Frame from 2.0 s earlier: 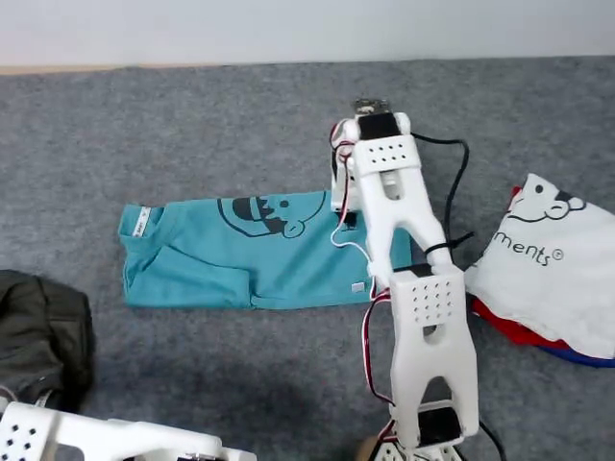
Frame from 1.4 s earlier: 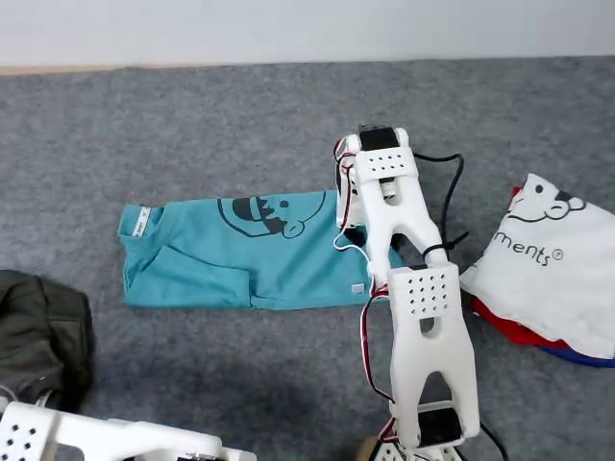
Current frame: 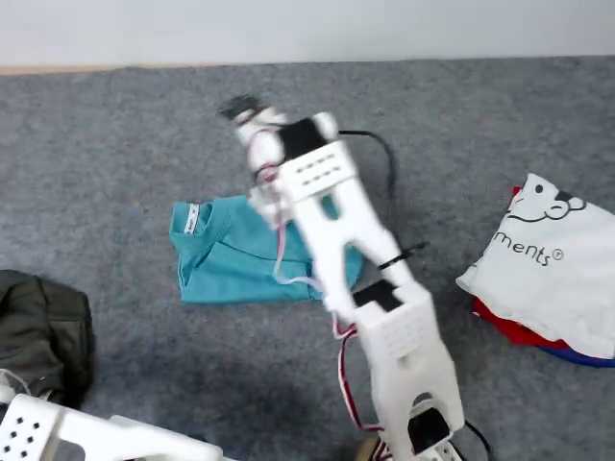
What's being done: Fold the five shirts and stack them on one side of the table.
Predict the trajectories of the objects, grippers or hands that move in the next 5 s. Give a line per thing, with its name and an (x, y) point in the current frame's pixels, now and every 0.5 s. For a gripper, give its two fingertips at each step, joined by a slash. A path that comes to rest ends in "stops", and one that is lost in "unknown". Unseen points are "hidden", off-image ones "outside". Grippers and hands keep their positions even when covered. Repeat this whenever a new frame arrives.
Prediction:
teal printed shirt: (267, 246) (248, 246) (248, 246) (247, 247) (247, 248) stops
right gripper: (293, 221)/(303, 216) (229, 241)/(237, 232) (235, 233)/(244, 225) (242, 225)/(250, 217) (248, 217)/(257, 209) (232, 223)/(245, 210) (264, 216)/(281, 203) (272, 219)/(289, 206) (277, 221)/(288, 212) (255, 238)/(263, 229) (221, 266)/(228, 255)

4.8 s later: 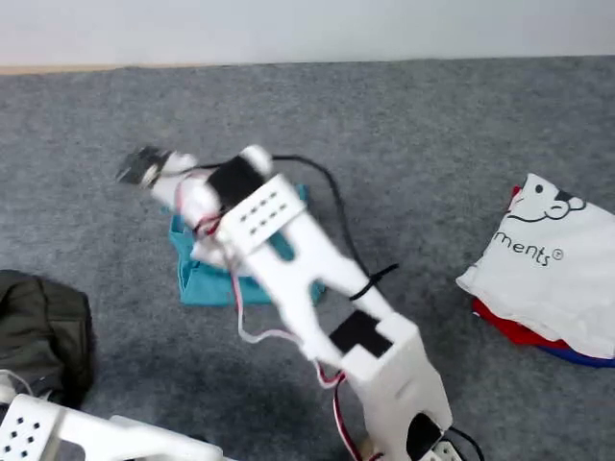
right gripper: (237, 251)/(245, 241) (207, 275)/(214, 263) (218, 241)/(231, 227) (247, 232)/(259, 220) (277, 223)/(288, 213) (305, 216)/(316, 207) (319, 211)/(329, 203) (275, 223)/(285, 214) (222, 260)/(231, 249) (208, 257)/(218, 245) (269, 267)/(279, 258)

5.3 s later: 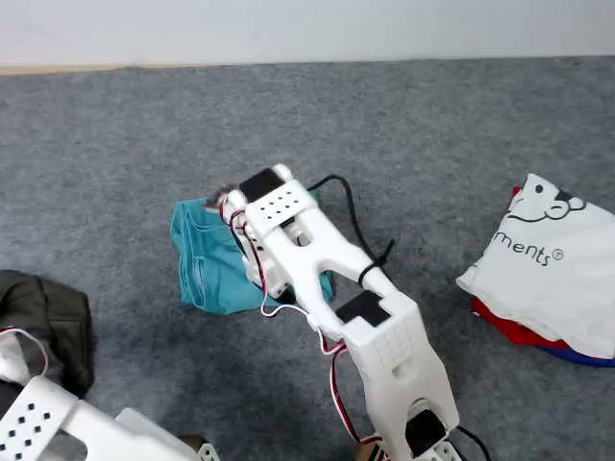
right gripper: (285, 296)/(296, 288) (260, 276)/(271, 266) (217, 300)/(225, 288) (230, 274)/(239, 263) (222, 282)/(231, 270) (216, 245)/(226, 234) (257, 231)/(267, 222) (253, 230)/(263, 220) (229, 246)/(239, 236) (245, 232)/(255, 222) (251, 232)/(262, 222)

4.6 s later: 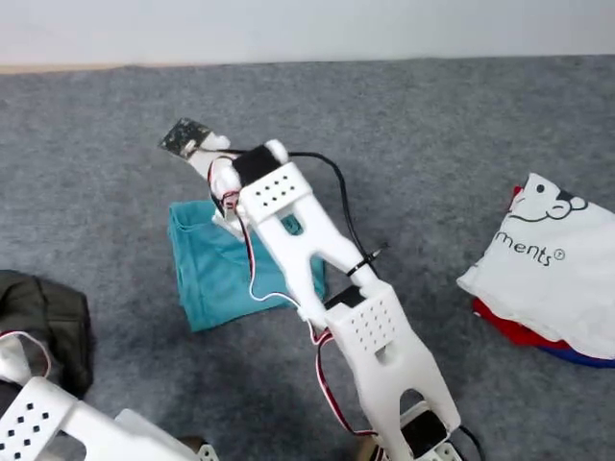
right gripper: (250, 228)/(260, 218) (252, 233)/(262, 224) (252, 233)/(262, 223) (250, 232)/(260, 222) (252, 235)/(261, 225) (251, 244)/(259, 235) (225, 273)/(232, 263) (197, 298)/(203, 288) (194, 300)/(201, 289) (194, 311)/(202, 299) (215, 298)/(224, 286)

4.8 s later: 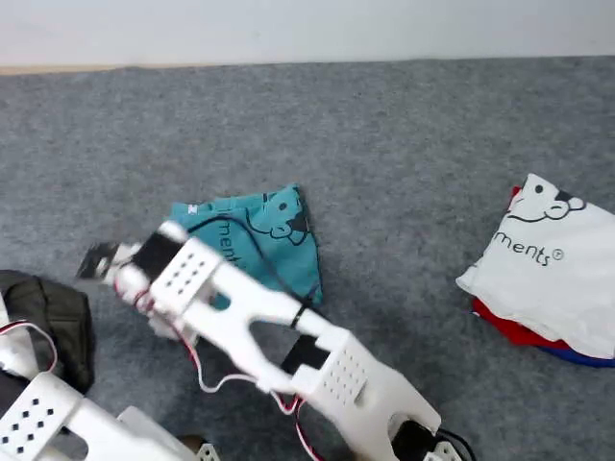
teal printed shirt: (245, 256) (247, 256) (249, 256) (248, 255) (247, 255) (246, 255) (246, 255) (246, 255) (246, 255) (246, 255) (278, 243)
right gripper: (194, 317)/(202, 304) (247, 269)/(256, 257) (300, 221)/(311, 210) (271, 212)/(281, 200) (222, 213)/(231, 199) (208, 216)/(217, 201) (247, 215)/(258, 204) (270, 230)/(284, 221) (271, 256)/(285, 249) (272, 281)/(286, 278) (317, 251)/(329, 244)

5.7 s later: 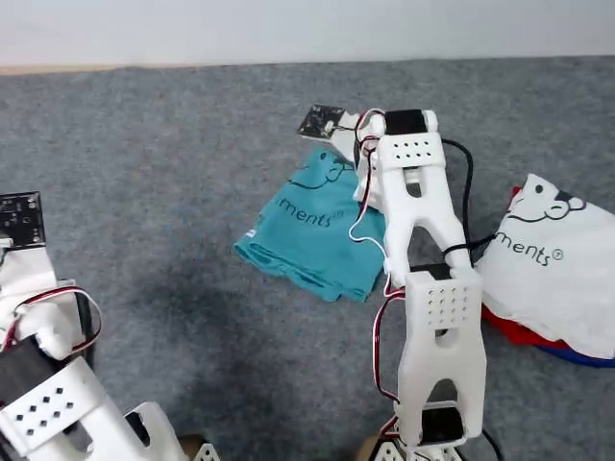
right gripper: (380, 208)/(388, 197) (327, 200)/(339, 190) (265, 222)/(285, 211) (256, 242)/(281, 231) (259, 249)/(283, 238) (265, 246)/(279, 239) (260, 230)/(273, 222) (243, 241)/(258, 230) (268, 207)/(283, 200) (338, 211)/(356, 209) (381, 217)/(399, 217)

